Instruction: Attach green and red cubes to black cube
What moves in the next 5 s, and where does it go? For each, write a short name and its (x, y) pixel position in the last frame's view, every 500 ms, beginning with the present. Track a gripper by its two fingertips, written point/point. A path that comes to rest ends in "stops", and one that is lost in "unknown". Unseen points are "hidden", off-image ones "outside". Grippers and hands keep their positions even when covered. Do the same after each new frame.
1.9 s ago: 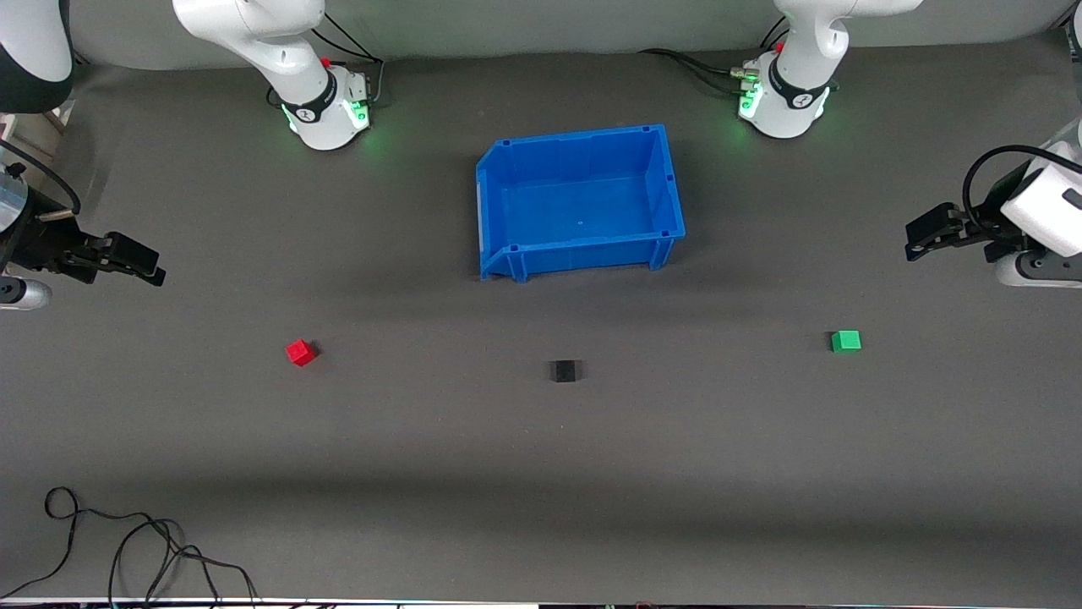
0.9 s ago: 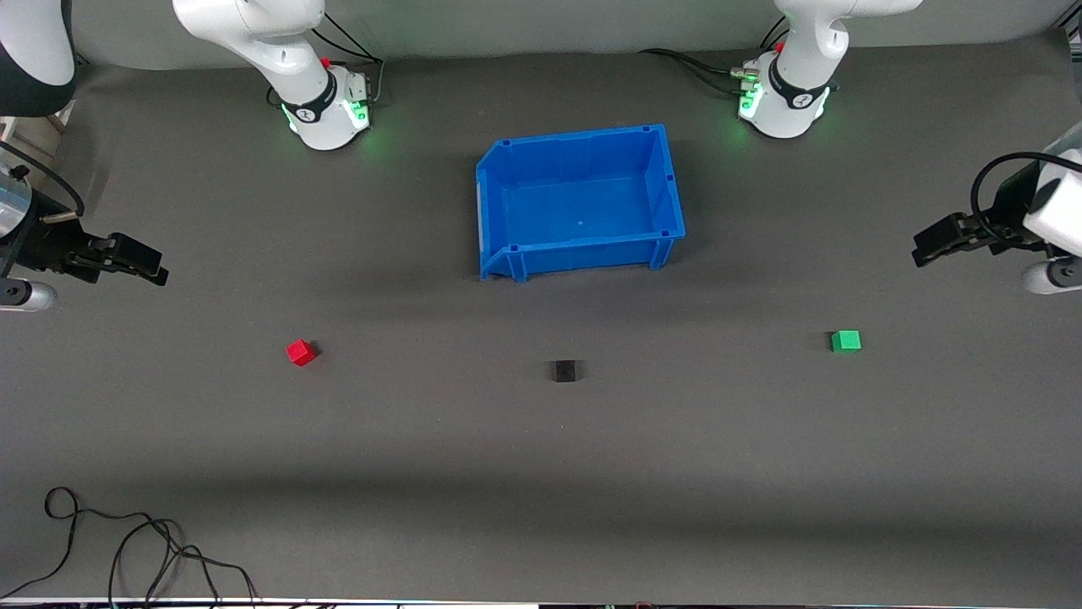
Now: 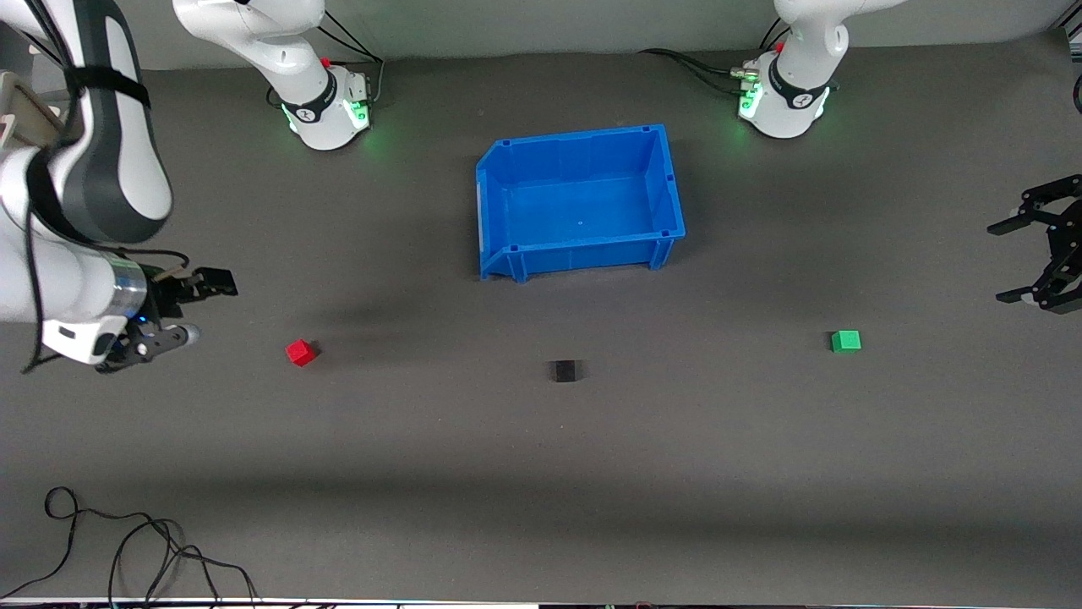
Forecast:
red cube: (301, 352) (301, 352) (301, 352) (302, 355) (303, 356) (303, 357) (299, 357) (304, 348) (329, 350) (379, 357) (438, 364)
green cube: (845, 340) (845, 340) (845, 340) (845, 340) (845, 340) (844, 338) (837, 352) (725, 358) (634, 367) (599, 371) (578, 368)
robot's left gripper: (999, 296)/(992, 234) (938, 322)/(925, 266) (893, 342)/(885, 293) (868, 352)/(861, 309) (856, 357)/(848, 315) (845, 351)/(841, 331) (842, 366)/(837, 347) (723, 374)/(723, 355) (626, 378)/(628, 360) (595, 385)/(596, 367) (576, 382)/(576, 364)
robot's right gripper: (181, 310)/(232, 290) (227, 344)/(271, 322) (256, 362)/(296, 337) (266, 372)/(305, 347) (275, 369)/(312, 350) (282, 368)/(310, 353) (291, 365)/(308, 357) (297, 356)/(313, 353) (313, 350)/(325, 359) (376, 355)/(380, 373) (434, 357)/(435, 378)

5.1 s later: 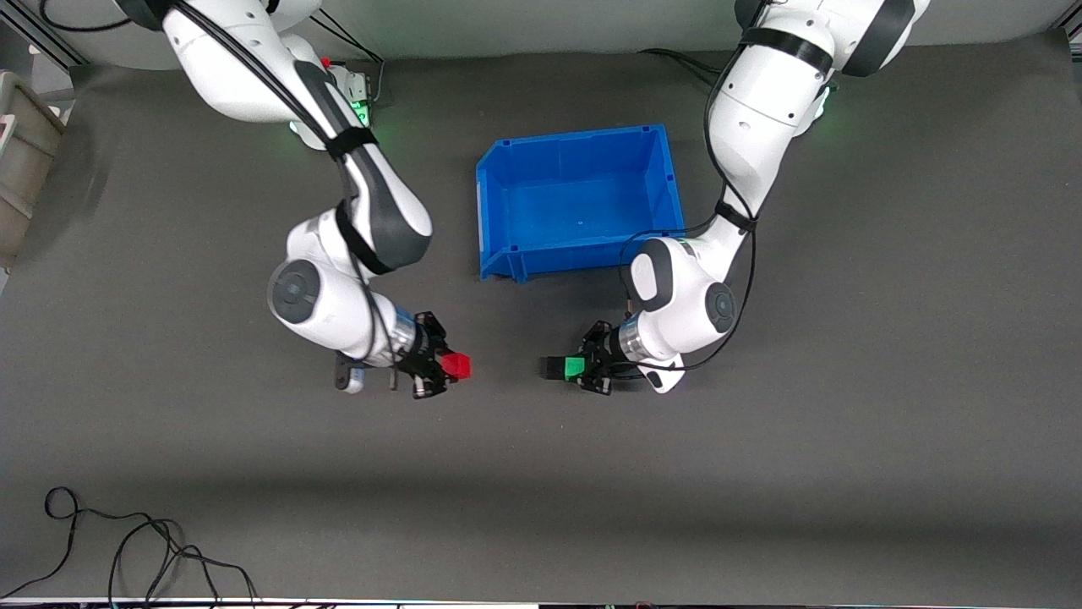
red cube: (455, 365) (493, 368) (501, 361) (516, 354) (519, 357) (522, 361) stops
robot's left gripper: (570, 380)/(571, 362) (554, 375)/(555, 352) (585, 405)/(584, 362) (689, 402)/(699, 355) (842, 363)/(865, 318) (902, 321)/(938, 284) (918, 297)/(977, 282) (924, 263)/(996, 261) (918, 259)/(990, 260) stops
robot's right gripper: (451, 359)/(451, 380) (492, 360)/(490, 380) (497, 354)/(496, 373) (510, 342)/(509, 361) (514, 340)/(513, 359) (517, 350)/(516, 368) (521, 354)/(519, 379) (521, 357)/(519, 409) (356, 308)/(375, 365) (178, 265)/(222, 303) (97, 276)/(160, 283)

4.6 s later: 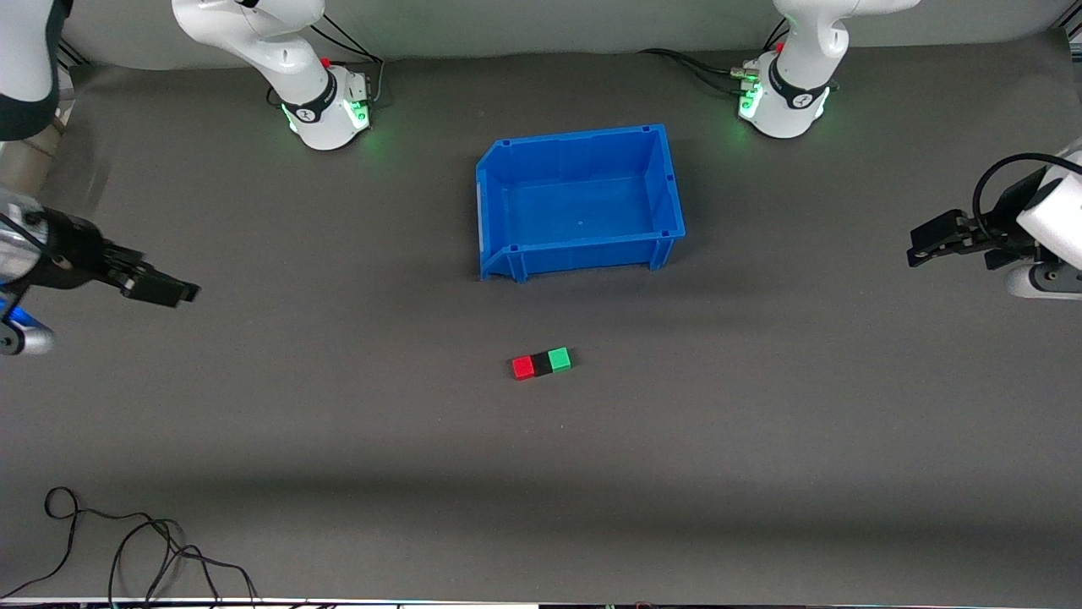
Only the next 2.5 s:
robot's right gripper: (142, 262)/(193, 292) (97, 280)/(160, 285) (105, 273)/(166, 275) (106, 274)/(167, 277) (95, 273)/(155, 277) (115, 265)/(175, 266)

